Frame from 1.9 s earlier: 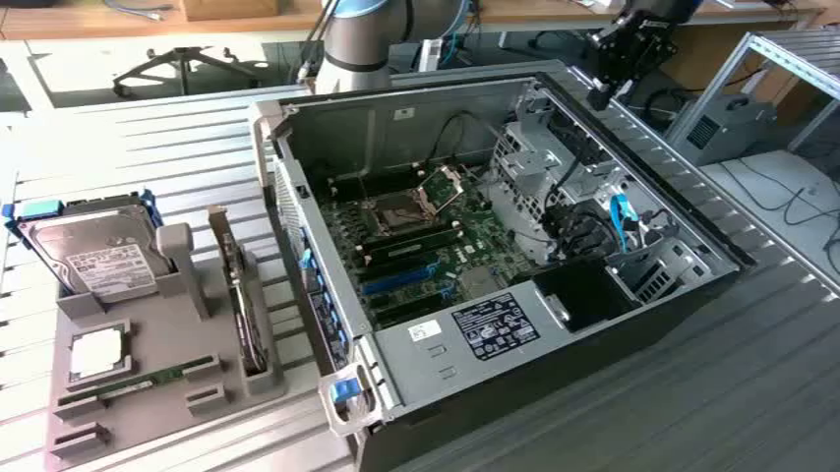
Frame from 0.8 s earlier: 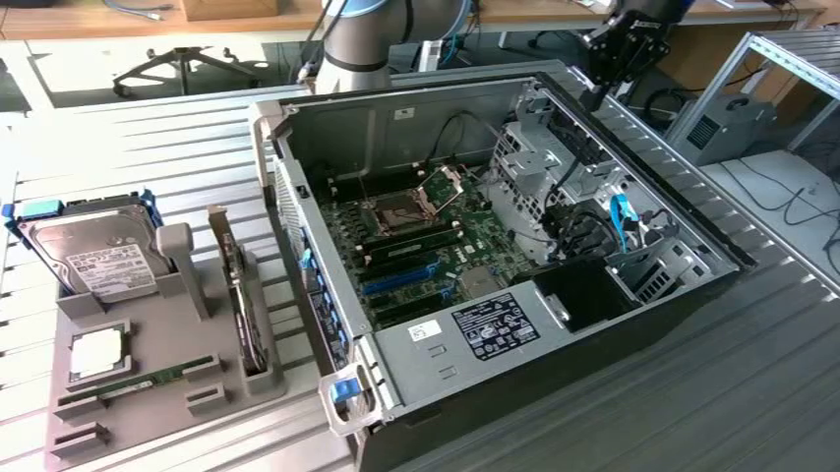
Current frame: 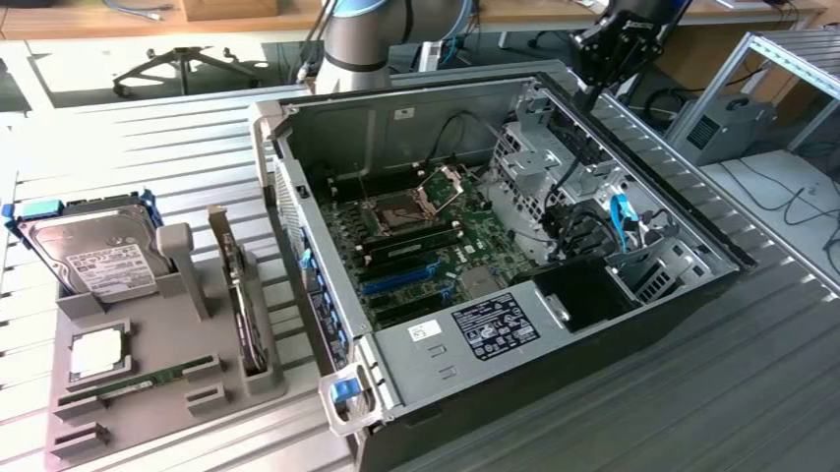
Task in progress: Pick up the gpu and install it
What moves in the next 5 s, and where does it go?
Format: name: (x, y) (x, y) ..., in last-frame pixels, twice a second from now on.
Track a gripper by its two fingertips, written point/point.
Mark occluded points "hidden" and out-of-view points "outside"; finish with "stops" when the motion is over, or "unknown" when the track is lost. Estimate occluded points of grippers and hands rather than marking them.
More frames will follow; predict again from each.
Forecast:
gripper: (581, 104)/(581, 104) (579, 105)/(578, 105) (577, 105)/(576, 105) (575, 105)/(574, 105) (571, 106)/(571, 106) (568, 107)/(567, 107) (566, 107)/(566, 107) (565, 107)/(564, 107) stops

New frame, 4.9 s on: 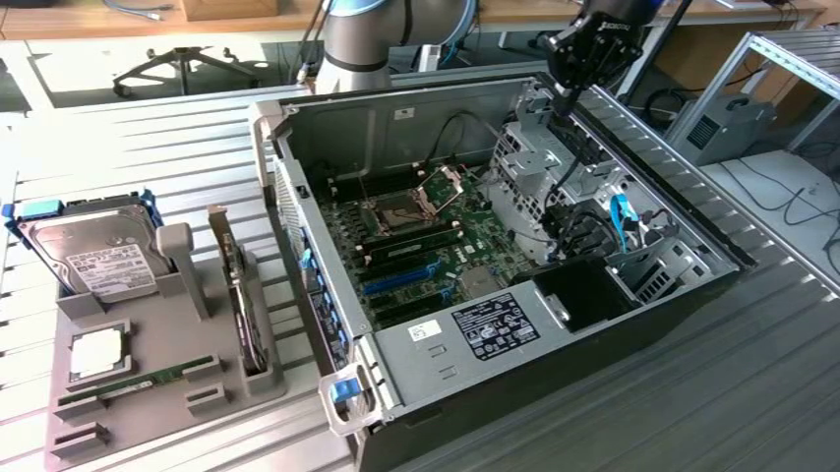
gripper: (559, 108)/(559, 108) (557, 109)/(557, 109) (555, 109)/(555, 109) (554, 109)/(553, 109) (552, 110)/(551, 110) (550, 110)/(550, 110) (548, 110)/(547, 110) (545, 111)/(545, 111) (543, 111)/(542, 111) stops

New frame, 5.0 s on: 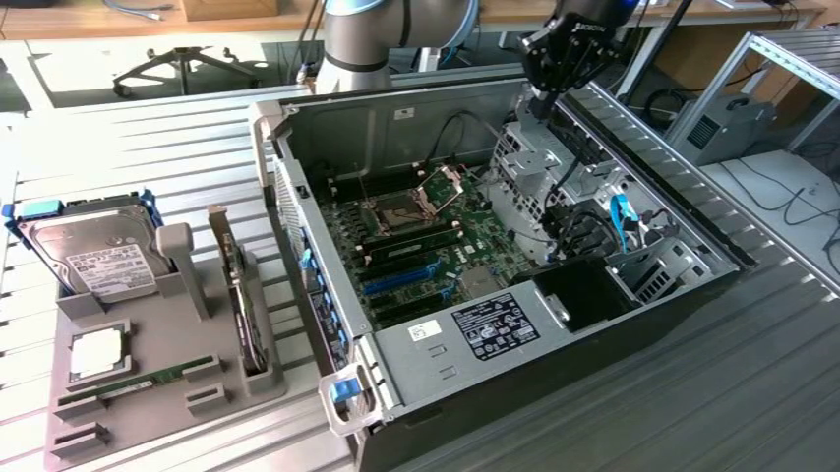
gripper: (537, 112)/(536, 112) (533, 113)/(533, 113) (528, 114)/(527, 114) (523, 115)/(522, 115) (519, 115)/(518, 115) (515, 116)/(514, 116) (510, 117)/(509, 117) (505, 118)/(504, 118) (500, 119)/(500, 119) (494, 120)/(494, 120) (487, 121)/(487, 121)

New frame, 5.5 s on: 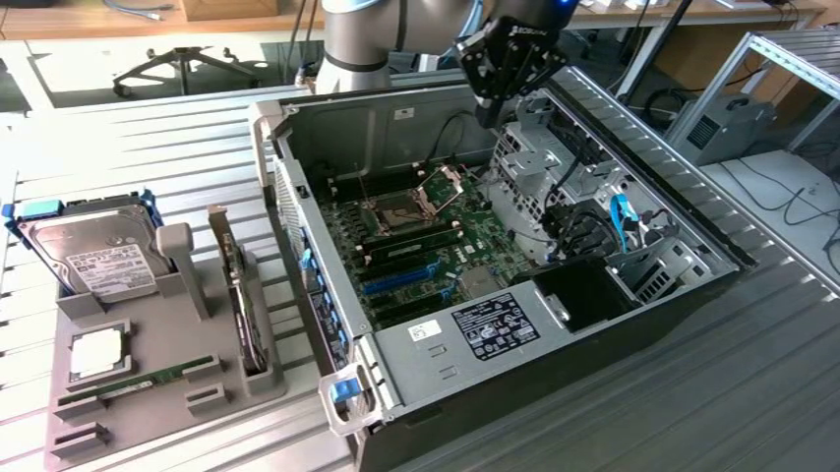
gripper: (483, 122)/(482, 122) (477, 123)/(476, 123) (467, 124)/(466, 124) (458, 126)/(457, 126) (446, 128)/(445, 128) (436, 130)/(436, 130) (425, 132)/(424, 132) (417, 133)/(416, 133) (408, 135)/(407, 135) stops

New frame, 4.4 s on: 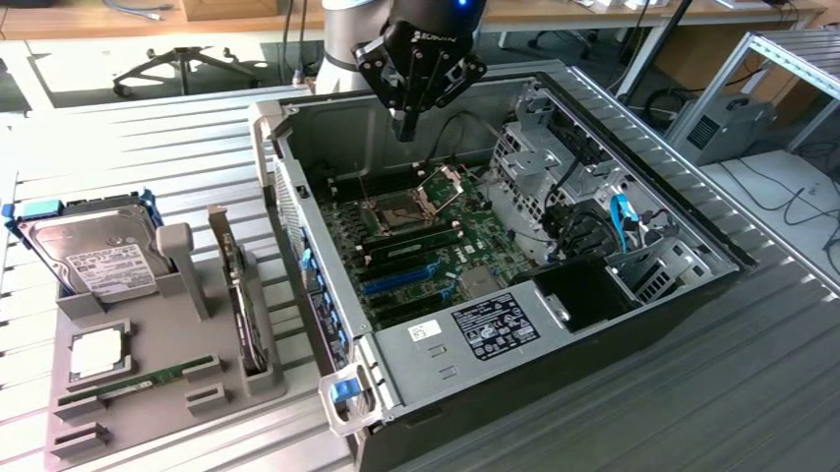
gripper: (403, 135)/(403, 136) (403, 135)/(403, 136) (403, 135)/(403, 136) (402, 136)/(402, 136) (387, 138)/(386, 138) (370, 141)/(369, 141) (350, 145)/(349, 145) (334, 148)/(334, 148) (322, 150)/(321, 150) (309, 152)/(309, 152) (295, 155)/(294, 155)

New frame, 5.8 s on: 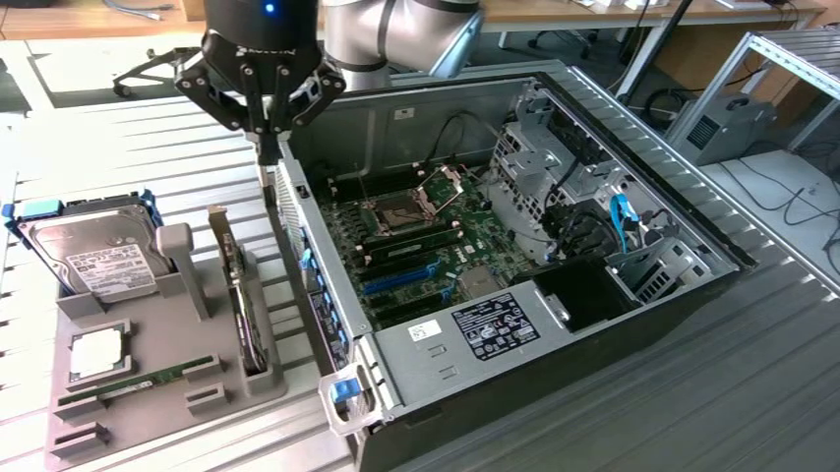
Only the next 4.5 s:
gripper: (270, 159)/(270, 159) (257, 162)/(256, 162) (243, 164)/(242, 164) (231, 167)/(230, 167) (231, 167)/(230, 168) (231, 169)/(231, 169) (231, 169)/(231, 169) (232, 169)/(231, 169) (240, 169)/(240, 169) (250, 168)/(250, 168)

